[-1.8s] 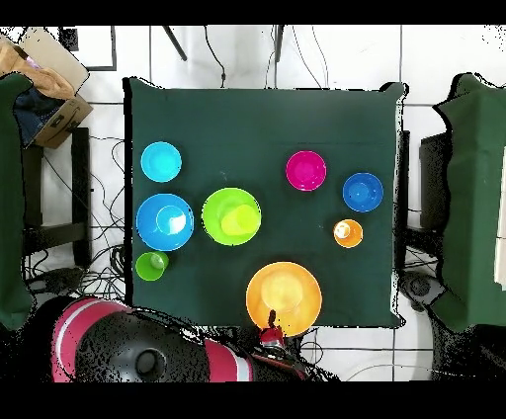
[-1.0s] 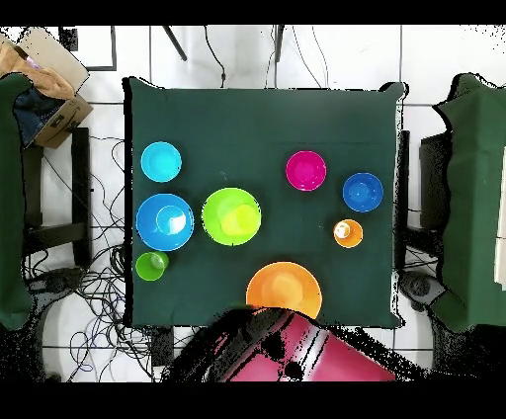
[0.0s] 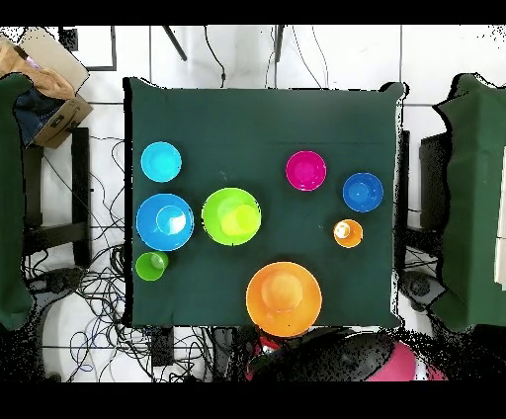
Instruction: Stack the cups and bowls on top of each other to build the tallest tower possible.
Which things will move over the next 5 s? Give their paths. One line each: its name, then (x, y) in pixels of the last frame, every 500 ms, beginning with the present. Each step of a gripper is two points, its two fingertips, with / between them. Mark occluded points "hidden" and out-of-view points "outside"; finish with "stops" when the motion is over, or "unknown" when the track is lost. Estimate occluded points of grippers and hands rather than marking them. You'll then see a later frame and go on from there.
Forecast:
small pink cup: (270, 345) hidden hidden hidden hidden hidden (268, 317) (274, 315) (277, 322) (286, 333) (286, 331)
gripper: (247, 343)/(253, 330) (241, 332)/(248, 321) (244, 322)/(250, 312) (249, 304)/(255, 294) (253, 298)/(257, 289) (258, 300)/(260, 290) (265, 305)/(266, 295) (272, 304)/(273, 293) (277, 317)/(277, 305) (291, 335)/(291, 321) (292, 333)/(293, 319)

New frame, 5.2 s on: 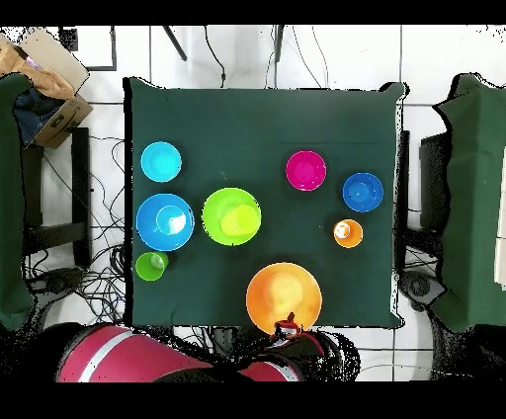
small pink cup: (286, 330) (285, 332) (282, 333) (279, 334) hidden hidden (280, 343) hidden hidden (248, 348) (249, 344)
gripper: (292, 333)/(292, 319) (291, 334)/(291, 320) (291, 337)/(290, 323) (289, 338)/(289, 324) (288, 342)/(289, 326) (276, 347)/(280, 332) (258, 369)/(262, 353) (246, 349)/(249, 334) (232, 334)/(235, 321) (235, 346)/(236, 333) (243, 337)/(245, 324)

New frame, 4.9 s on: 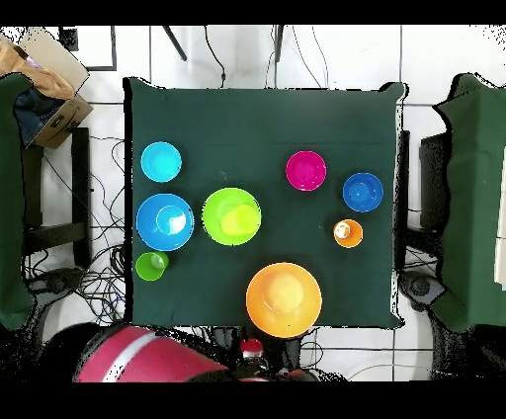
small pink cup: (251, 348) (242, 336) (237, 323) (237, 314) (238, 316) (237, 335) hidden (217, 339) (220, 345) (231, 346) (233, 348)
gripper: (243, 338)/(245, 325) (238, 318)/(239, 309) (233, 290)/(231, 285) (245, 275)/(241, 272) (245, 281)/(240, 276) (224, 329)/(225, 317) (203, 334)/(211, 321) (197, 334)/(203, 321) (222, 346)/(221, 333) (212, 351)/(211, 338) (220, 350)/(217, 337)

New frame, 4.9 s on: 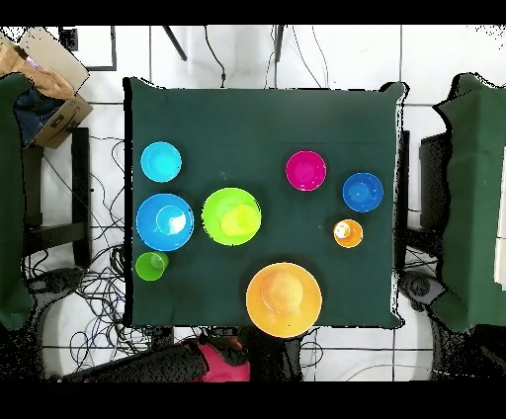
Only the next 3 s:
small pink cup: (233, 347) (234, 351) (249, 350) (261, 346) (264, 340) (263, 333) (260, 324)
gripper: (212, 353)/(211, 339) (244, 347)/(238, 334) (268, 347)/(262, 333) (278, 342)/(274, 329) (282, 334)/(278, 321) (281, 323)/(276, 311) (276, 315)/(272, 303)

